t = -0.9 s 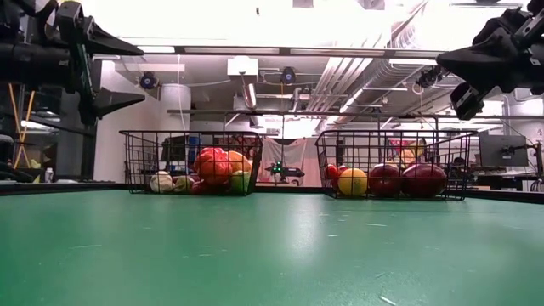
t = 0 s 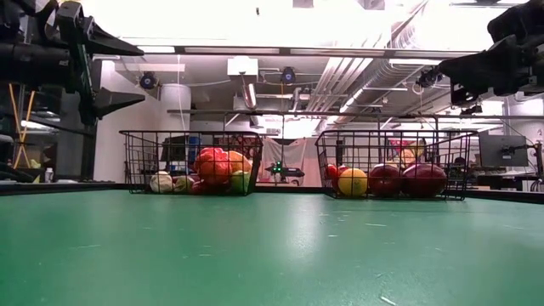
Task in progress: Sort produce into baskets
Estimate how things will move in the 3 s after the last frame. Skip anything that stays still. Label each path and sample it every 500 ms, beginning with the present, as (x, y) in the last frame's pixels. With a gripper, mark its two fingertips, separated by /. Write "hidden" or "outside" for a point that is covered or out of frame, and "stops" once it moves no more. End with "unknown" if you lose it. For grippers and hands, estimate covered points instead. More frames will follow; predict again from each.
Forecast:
robot's left gripper: (145, 96)/(144, 54) (145, 96)/(144, 54) (145, 83)/(121, 50) stops

